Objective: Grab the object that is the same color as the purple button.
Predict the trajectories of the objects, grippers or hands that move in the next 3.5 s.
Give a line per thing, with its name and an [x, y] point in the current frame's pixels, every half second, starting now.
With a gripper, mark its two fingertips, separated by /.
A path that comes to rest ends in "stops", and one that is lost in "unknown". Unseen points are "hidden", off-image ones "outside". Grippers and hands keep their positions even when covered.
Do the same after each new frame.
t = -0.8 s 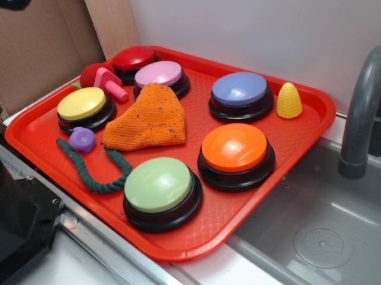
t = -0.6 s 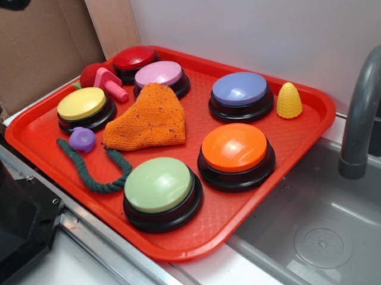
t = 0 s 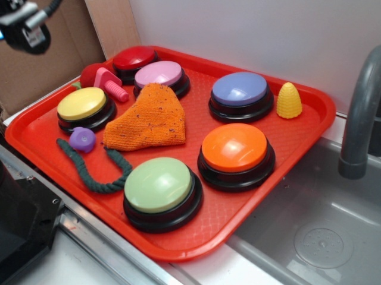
small purple plastic toy: [82, 140] [82, 140] [81, 140] [81, 140] [80, 140] [76, 132] [66, 96] [58, 67]
robot's right gripper: [9, 36]/[41, 45] [45, 96]/[74, 108] [57, 123]/[87, 136] [67, 135]/[97, 150] [73, 141]/[102, 154] [79, 142]/[99, 151] [74, 127]/[95, 134] [61, 61]/[85, 61]

